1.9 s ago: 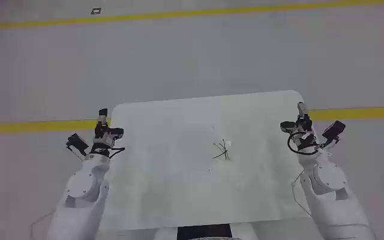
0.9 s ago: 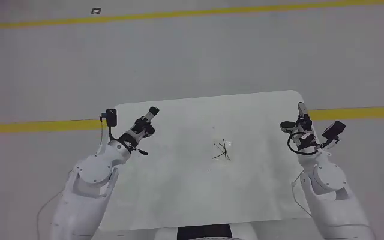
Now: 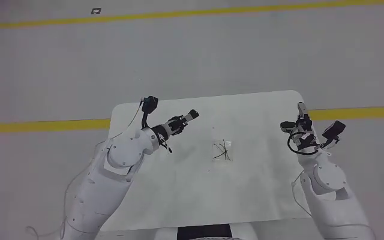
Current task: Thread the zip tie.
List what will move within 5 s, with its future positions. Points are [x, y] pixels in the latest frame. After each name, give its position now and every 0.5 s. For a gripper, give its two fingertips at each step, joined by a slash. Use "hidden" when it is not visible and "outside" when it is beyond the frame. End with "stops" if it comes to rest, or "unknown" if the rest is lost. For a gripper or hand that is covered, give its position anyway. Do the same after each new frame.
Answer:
robot's left gripper: [176, 124]/[196, 112] [176, 124]/[196, 113] [183, 129]/[208, 123] [185, 133]/[211, 130] [184, 137]/[211, 135] [184, 137]/[211, 135] [203, 140]/[229, 138] [205, 140]/[230, 137] [209, 139]/[230, 134] [215, 141]/[235, 137] [215, 143]/[236, 138]

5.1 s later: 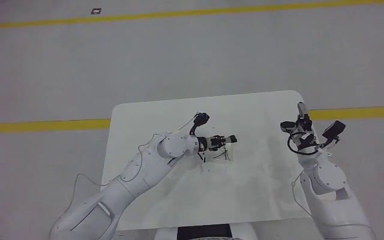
black zip tie: [225, 150] [225, 150] [225, 150] [225, 149] [224, 147] [223, 147] [222, 146] [224, 145] [222, 143] [215, 144] [218, 145]
black zip tie: [220, 155] [220, 155] [220, 155] [220, 154] [219, 152] [218, 152] [218, 152] [219, 152] [219, 153] hidden [214, 148]
robot's left gripper: [215, 143]/[236, 139] [218, 146]/[239, 142] [222, 144]/[236, 143] [221, 144]/[233, 145] [221, 144]/[232, 145] [221, 145]/[230, 145] [222, 146]/[230, 146] [226, 145]/[227, 145] [228, 141]/[228, 141] [217, 142]/[218, 142] [224, 143]/[224, 143]

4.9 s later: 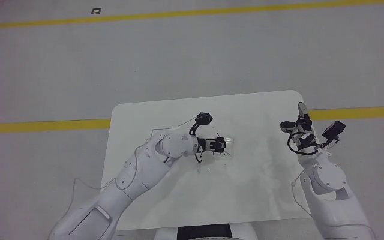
black zip tie: [220, 145] [209, 146] [199, 155] [194, 164] [196, 175] [193, 177] [194, 180] [194, 181] stops
robot's left gripper: [225, 144]/[225, 144] [213, 148]/[213, 148] [199, 154]/[199, 154] [198, 169]/[198, 169] [200, 178]/[200, 178] [197, 181]/[198, 181] [199, 184]/[199, 184] stops
robot's right gripper: [302, 101]/[285, 123] [302, 101]/[285, 123] [302, 101]/[285, 123] [302, 101]/[285, 123] [264, 100]/[253, 122] [231, 108]/[230, 129] [212, 119]/[212, 143] [213, 127]/[213, 152] [212, 138]/[214, 161] [208, 145]/[209, 169] [203, 151]/[207, 170]

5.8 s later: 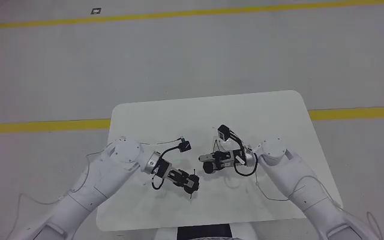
black zip tie: [193, 184] [193, 184] [193, 184] [193, 184] [193, 184] [193, 184] [193, 184] [193, 184] [194, 181] [197, 175] [197, 168]
robot's left gripper: [198, 187]/[198, 187] [198, 187]/[198, 187] [198, 187]/[198, 187] [198, 187]/[198, 187] [198, 187]/[198, 187] [198, 187]/[198, 187] [198, 187]/[198, 187] [198, 187]/[198, 187] [196, 186]/[200, 189] [191, 182]/[198, 189] [192, 175]/[200, 178]
robot's right gripper: [200, 158]/[205, 168] [198, 160]/[201, 166] [195, 162]/[198, 166] [194, 166]/[196, 170] [193, 169]/[194, 171] [193, 170]/[193, 171] [192, 170]/[193, 172] [192, 172]/[192, 172] [193, 169]/[193, 169] [198, 160]/[198, 160] [199, 153]/[199, 153]

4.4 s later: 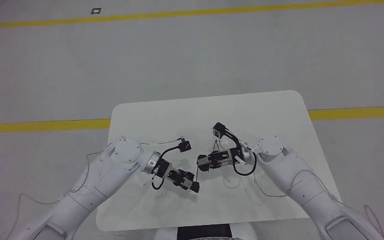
black zip tie: [197, 176] [197, 170] [198, 159] [199, 151] [199, 149] [198, 146] [195, 148] [193, 150] stops
robot's left gripper: [191, 182]/[198, 189] [191, 181]/[198, 187] [186, 163]/[187, 156] [188, 164]/[189, 155] [190, 160]/[186, 147] [191, 156]/[188, 144] [192, 155]/[190, 143] [193, 154]/[192, 143] [194, 152]/[194, 143] [196, 152]/[197, 145] [197, 152]/[197, 146]
robot's right gripper: [196, 164]/[197, 164] [198, 157]/[198, 157] [204, 144]/[204, 144] [203, 140]/[203, 140] [205, 139]/[205, 140] [206, 139]/[205, 140] [203, 141]/[203, 141] [200, 143]/[200, 143] [200, 144]/[200, 145] stops

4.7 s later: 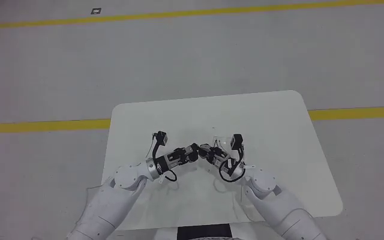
black zip tie: [192, 152] [192, 153] [192, 154] [191, 155] [191, 156] [190, 158] [186, 164] [183, 169] [181, 172] stops
robot's left gripper: [196, 152]/[197, 146] [196, 152]/[197, 147] [195, 152]/[196, 148] [195, 152]/[196, 148] [196, 152]/[196, 152] [194, 155]/[194, 155] [191, 158]/[191, 158] [189, 166]/[189, 166] [186, 171]/[186, 170] stops
robot's right gripper: [200, 145]/[200, 146] [199, 147]/[199, 147] [199, 148]/[199, 148] [199, 149]/[199, 149] [199, 149]/[199, 150] [208, 144]/[205, 157] [207, 149]/[204, 166] [203, 155]/[199, 172] [204, 155]/[197, 174] [193, 168]/[192, 169] [193, 168]/[192, 170]

